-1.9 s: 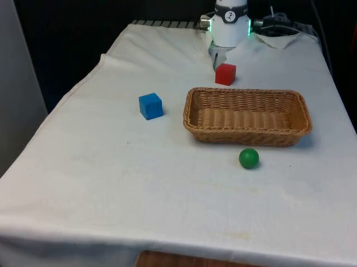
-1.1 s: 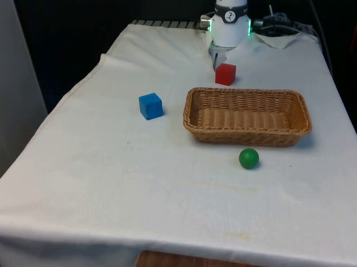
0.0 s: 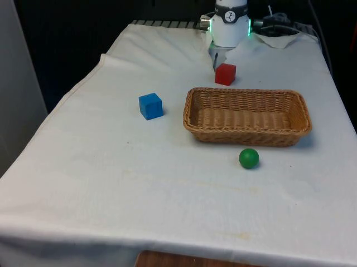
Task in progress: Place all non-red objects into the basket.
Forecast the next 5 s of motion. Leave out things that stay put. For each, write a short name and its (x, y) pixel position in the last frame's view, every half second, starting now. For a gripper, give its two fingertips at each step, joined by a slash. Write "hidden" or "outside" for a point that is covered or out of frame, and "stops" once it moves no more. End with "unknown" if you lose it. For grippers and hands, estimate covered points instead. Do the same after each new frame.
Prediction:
black two-finger gripper: (154, 6)/(196, 3) (152, 7)/(196, 4) (145, 12)/(188, 9) (139, 18)/(181, 14) (138, 25)/(179, 22) (138, 33)/(177, 29) (137, 39)/(175, 36) (135, 47)/(173, 45) (132, 57)/(170, 55) (129, 66)/(167, 65) (126, 71)/(163, 71)

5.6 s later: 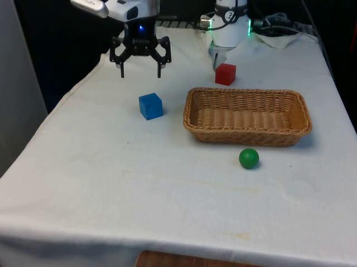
blue cube: (151, 106) (151, 106) (151, 106) (151, 106) (151, 106) (151, 106) (151, 106) (151, 106) (151, 106) (154, 105) (153, 97)
black two-finger gripper: (123, 77)/(159, 77) (122, 78)/(158, 77) (126, 81)/(161, 77) (127, 87)/(162, 82) (130, 91)/(163, 84) (134, 100)/(167, 91) (137, 104)/(169, 94) (139, 108)/(170, 98) (140, 112)/(171, 101) (145, 113)/(167, 105) (144, 104)/(164, 97)

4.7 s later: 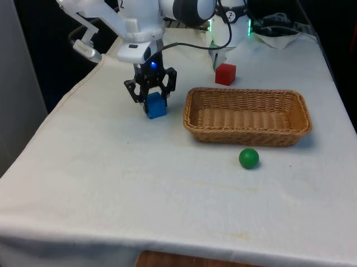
blue cube: (155, 105) (151, 91) (148, 77) (144, 62) (164, 50) (186, 41) (206, 43) (222, 47) (223, 53) (217, 62) (216, 74)
black two-finger gripper: (147, 113)/(166, 106) (143, 98)/(163, 91) (139, 84)/(159, 77) (135, 70)/(156, 62) (155, 57)/(177, 49) (177, 47)/(199, 39) (197, 51)/(220, 41) (213, 55)/(235, 44) (214, 61)/(237, 52) (207, 70)/(231, 62) (205, 81)/(229, 76)

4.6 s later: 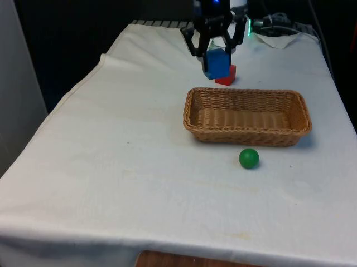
blue cube: (216, 64) (216, 76) (225, 88) (235, 100) (239, 107) (242, 113) (244, 117) stops
black two-finger gripper: (206, 71)/(230, 65) (205, 83)/(229, 78) (214, 96)/(238, 91) (224, 108)/(247, 104) (227, 113)/(252, 109) (228, 117)/(257, 114) (228, 120)/(262, 116) (226, 111)/(266, 108) (231, 98)/(273, 95) (239, 102)/(283, 99) (234, 114)/(280, 111)

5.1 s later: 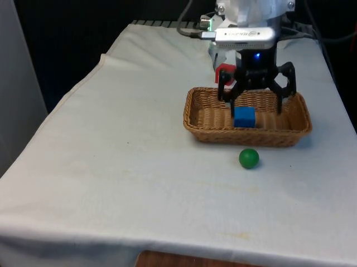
green ball: (249, 159) (249, 159) (250, 159) (251, 159) (251, 159) (249, 159) (249, 159) (249, 159) (249, 159) (251, 159) (248, 151)
black two-finger gripper: (233, 117)/(279, 113) (231, 136)/(277, 131) (244, 147)/(288, 143) (251, 153)/(292, 152) (252, 153)/(294, 151) (252, 150)/(296, 142) (242, 152)/(285, 145) (237, 157)/(279, 150) (233, 163)/(275, 157) (239, 166)/(266, 163) (236, 159)/(260, 156)

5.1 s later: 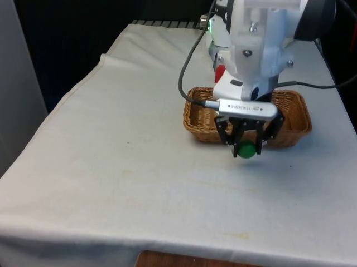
green ball: (247, 149) (241, 130) (238, 106) (240, 101) (240, 96) (240, 92) (238, 92) (236, 93) (237, 102) (237, 105) (237, 107)
black two-finger gripper: (235, 157)/(259, 154) (229, 138)/(253, 135) (226, 115)/(251, 111) (228, 109)/(252, 106) (230, 104)/(252, 101) (229, 100)/(251, 97) (227, 100)/(249, 97) (225, 101)/(247, 98) (225, 106)/(248, 103) (217, 99)/(247, 95) (209, 92)/(247, 86)

